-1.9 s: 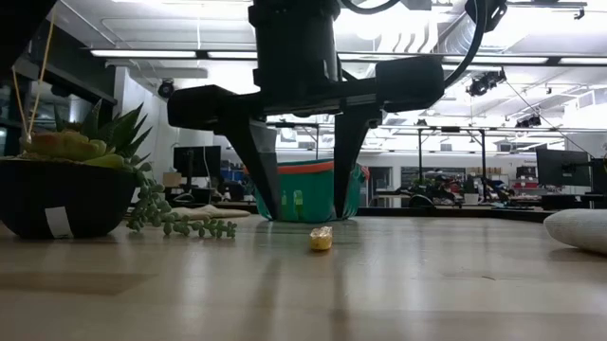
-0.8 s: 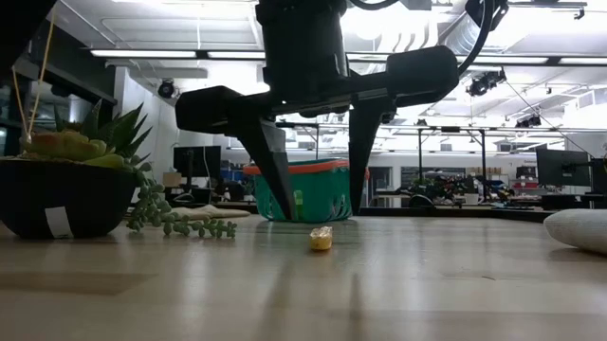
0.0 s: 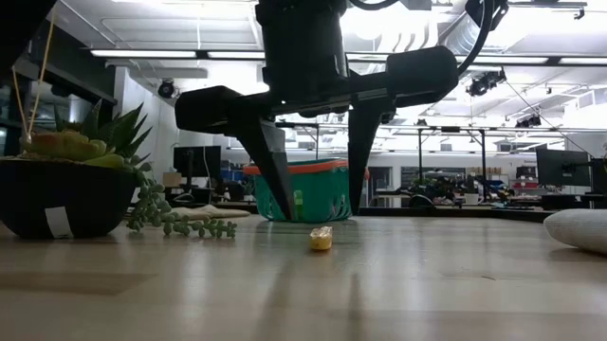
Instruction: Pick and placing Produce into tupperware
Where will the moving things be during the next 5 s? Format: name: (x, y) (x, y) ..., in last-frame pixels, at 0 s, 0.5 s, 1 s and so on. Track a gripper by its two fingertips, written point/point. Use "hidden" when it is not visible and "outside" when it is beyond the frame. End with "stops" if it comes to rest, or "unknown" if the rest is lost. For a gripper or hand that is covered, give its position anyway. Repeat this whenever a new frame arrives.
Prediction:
yellow fruit slice: (322, 239) (322, 239) (322, 239) (322, 239) (322, 239) (306, 237) stops
robot's left gripper: (299, 185)/(358, 179) (292, 184)/(349, 180) (286, 184)/(342, 181) (297, 184)/(351, 180) (296, 185)/(351, 181) (290, 202)/(344, 201) (286, 202)/(339, 202) (280, 199)/(331, 201) (284, 202)/(337, 203) (293, 203)/(331, 203) (303, 204)/(332, 204)

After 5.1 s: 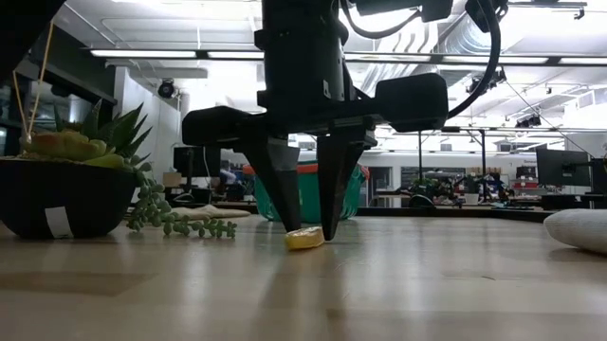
yellow fruit slice: (304, 239) (304, 239) (304, 239) (304, 239) (303, 239) (303, 239) (306, 239) (309, 238) (319, 237) (337, 231) (364, 157)
robot's left gripper: (303, 205)/(332, 204) (303, 205)/(331, 204) (303, 205)/(331, 204) (301, 206)/(329, 205) (297, 206)/(326, 206) (297, 207)/(326, 206) (303, 207)/(319, 206) (306, 207)/(316, 206) (315, 206)/(325, 206) (335, 200)/(345, 199) (362, 135)/(370, 133)

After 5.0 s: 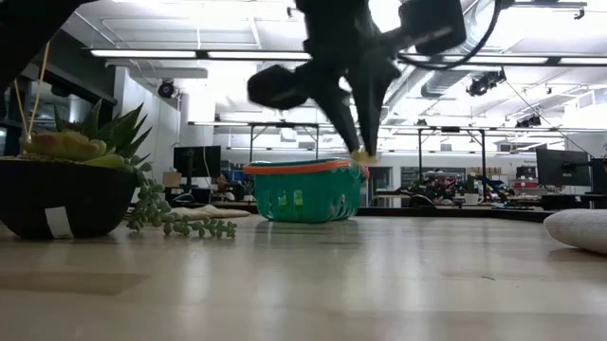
yellow fruit slice: (364, 157) (349, 90) (331, 92) (312, 89) (307, 91) (301, 92) (296, 94) (297, 115) (298, 135) (300, 156) (300, 156)
robot's left gripper: (362, 135)/(370, 133) (347, 68)/(353, 65) (326, 70)/(330, 68) (303, 71)/(306, 69) (291, 73)/(293, 70) (289, 76)/(291, 74) (287, 78)/(288, 76) (285, 84)/(286, 82) (290, 115)/(291, 114) (292, 143)/(293, 141) (292, 143)/(293, 141)
robot's right gripper: outside outside outside (525, 5)/(525, 5) (501, 19)/(501, 20) (492, 12)/(492, 12) (487, 20)/(487, 20) (478, 44)/(478, 44) (475, 51)/(475, 51) (475, 51)/(475, 51) (481, 31)/(481, 31)

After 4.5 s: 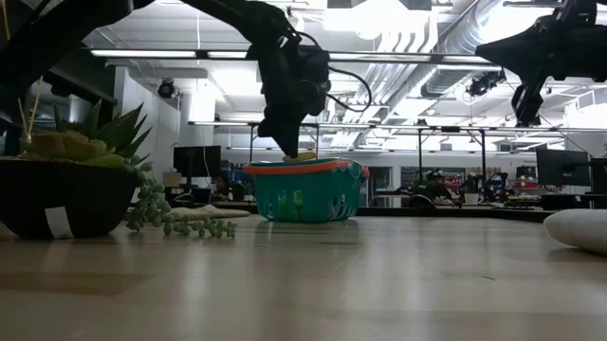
robot's left gripper: (292, 143)/(293, 141) (292, 143)/(293, 141) (291, 143)/(293, 141) (291, 143)/(292, 141) (287, 143)/(288, 142) (287, 144)/(288, 143) (285, 160)/(286, 159) (287, 159)/(291, 155) (296, 117)/(296, 116) (289, 73)/(289, 73) (284, 18)/(284, 18)
robot's right gripper: (475, 51)/(475, 51) (481, 31)/(481, 31) (483, 24)/(483, 24) (486, 32)/(486, 32) (494, 48)/(494, 48) (498, 71)/(498, 71) stops

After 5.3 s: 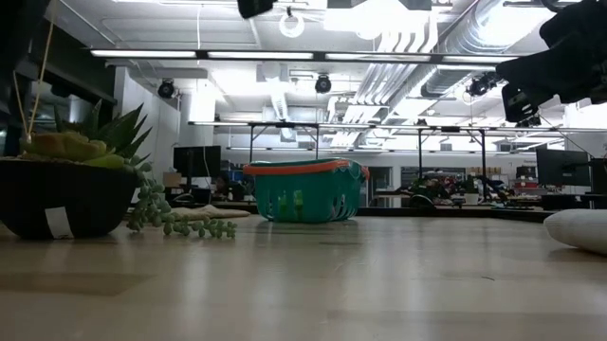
robot's left gripper: outside outside outside (213, 8)/(213, 8) (203, 20)/(203, 20) (185, 27)/(185, 27) (171, 36)/(171, 36) (156, 49)/(156, 49) (159, 61)/(159, 61) (160, 66)/(160, 66) (161, 68)/(161, 68)

